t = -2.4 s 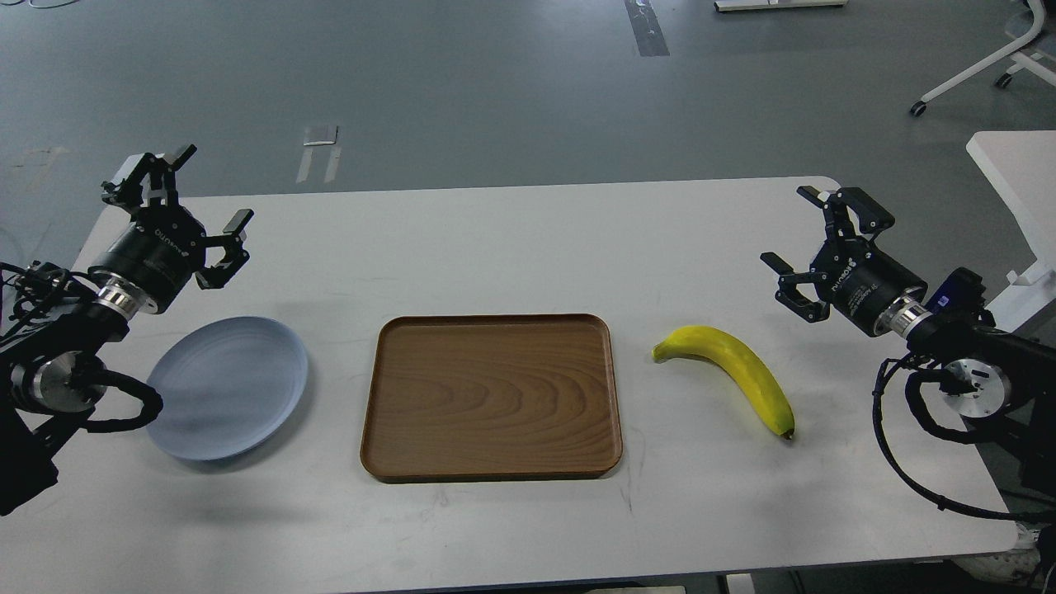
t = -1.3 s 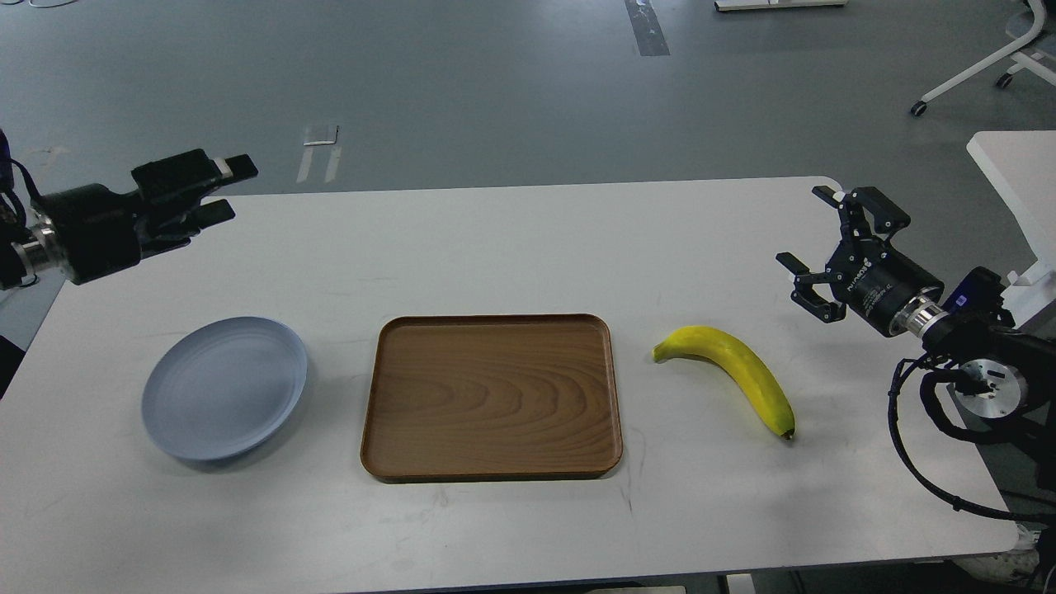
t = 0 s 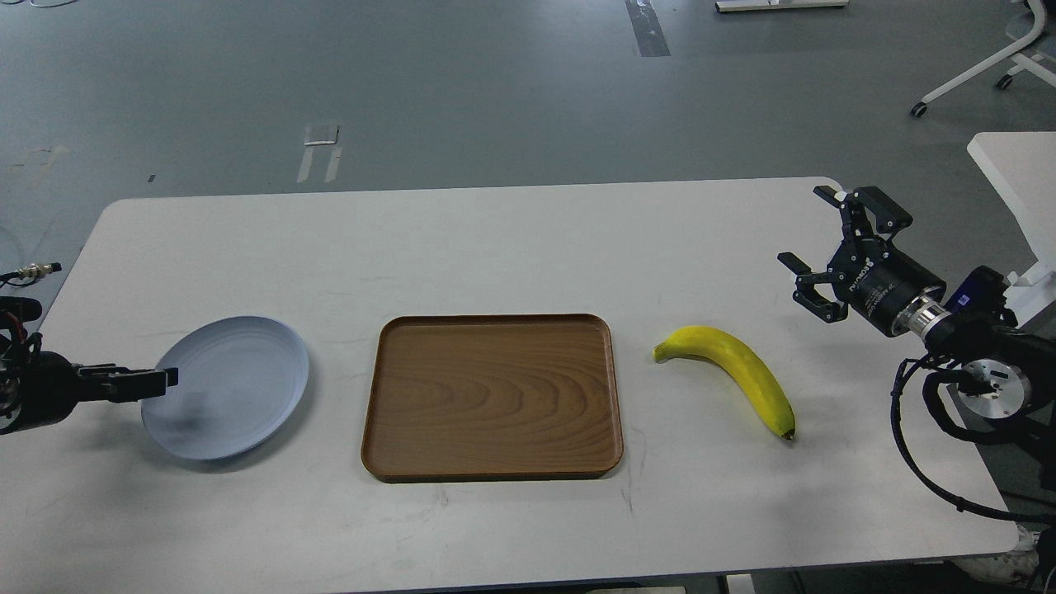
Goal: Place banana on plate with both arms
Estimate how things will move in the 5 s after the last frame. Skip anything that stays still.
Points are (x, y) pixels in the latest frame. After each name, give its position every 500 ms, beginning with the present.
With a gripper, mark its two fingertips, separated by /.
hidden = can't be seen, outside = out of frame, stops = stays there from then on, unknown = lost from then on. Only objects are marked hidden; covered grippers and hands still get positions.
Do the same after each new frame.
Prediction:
light blue plate: (226, 388) (226, 388) (228, 388) (246, 335) (400, 324) (483, 371) (513, 385) (524, 390) stops
robot's left gripper: (176, 374)/(124, 372) (178, 386)/(146, 384) (165, 383)/(165, 383) (173, 331)/(173, 331) (335, 274)/(335, 274) (450, 328)/(450, 328) (471, 333)/(471, 333) (499, 344)/(455, 322) (484, 149)/(463, 194) (224, 118)/(263, 181) (167, 146)/(221, 204)
robot's right gripper: (825, 187)/(788, 248) (825, 189)/(789, 250) (826, 189)/(790, 250) (829, 188)/(792, 249) (838, 190)/(802, 251) (860, 197)/(823, 258) (863, 199)/(827, 260) (863, 199)/(826, 260) (859, 200)/(822, 261) (874, 198)/(837, 259) (870, 183)/(851, 245)

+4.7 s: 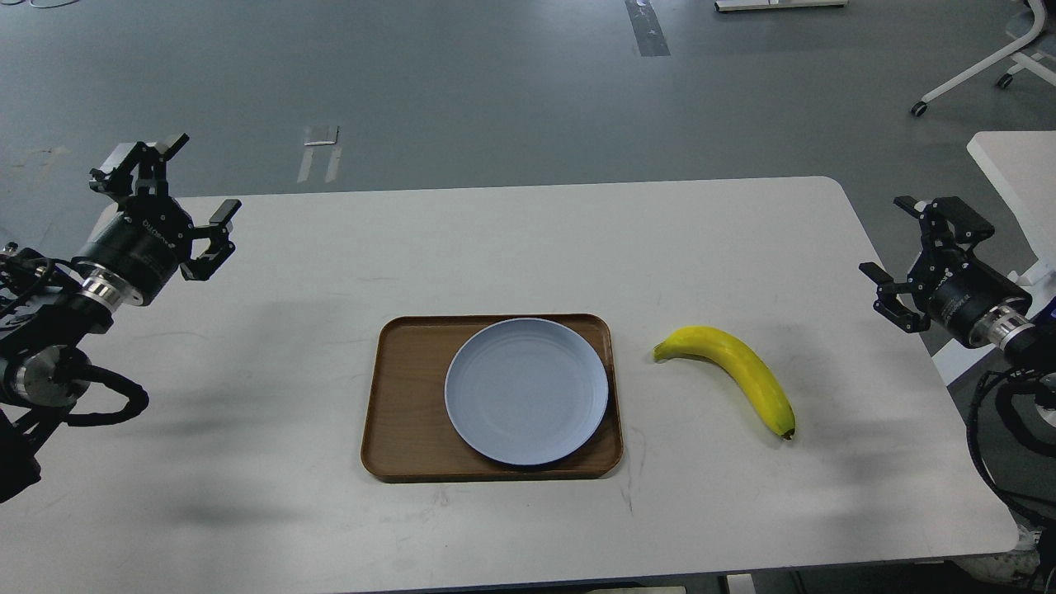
yellow banana: (736, 370) (736, 370) (736, 370) (736, 370) (736, 371) (734, 355) (667, 296) (551, 327) (537, 350) (535, 359) (532, 368)
robot's right gripper: (904, 198)/(867, 259) (814, 185)/(823, 238) (743, 284)/(790, 279) (735, 356)/(777, 326) (728, 373)/(750, 354) (736, 355)/(738, 353) (649, 281)/(653, 278) (548, 326)/(552, 323) (538, 347)/(548, 338) (523, 360)/(552, 336) (499, 341)/(544, 310)

